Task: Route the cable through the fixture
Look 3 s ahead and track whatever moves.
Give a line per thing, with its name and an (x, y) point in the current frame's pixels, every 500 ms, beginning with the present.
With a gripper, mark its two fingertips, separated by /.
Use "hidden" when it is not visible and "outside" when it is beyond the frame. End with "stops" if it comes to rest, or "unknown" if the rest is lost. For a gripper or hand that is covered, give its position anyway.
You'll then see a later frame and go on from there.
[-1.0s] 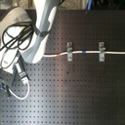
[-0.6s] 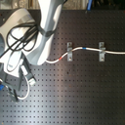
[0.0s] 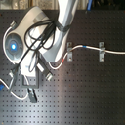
white cable with red and blue marks: (55, 68) (54, 67) (53, 65) (52, 63) (52, 61) (53, 64) (54, 65)
robot gripper: (32, 52)/(32, 55) (31, 50)/(31, 53) (28, 50)/(29, 53) (26, 49)/(26, 52) (23, 49)/(24, 52) (27, 51)/(28, 54) (30, 52)/(30, 55)

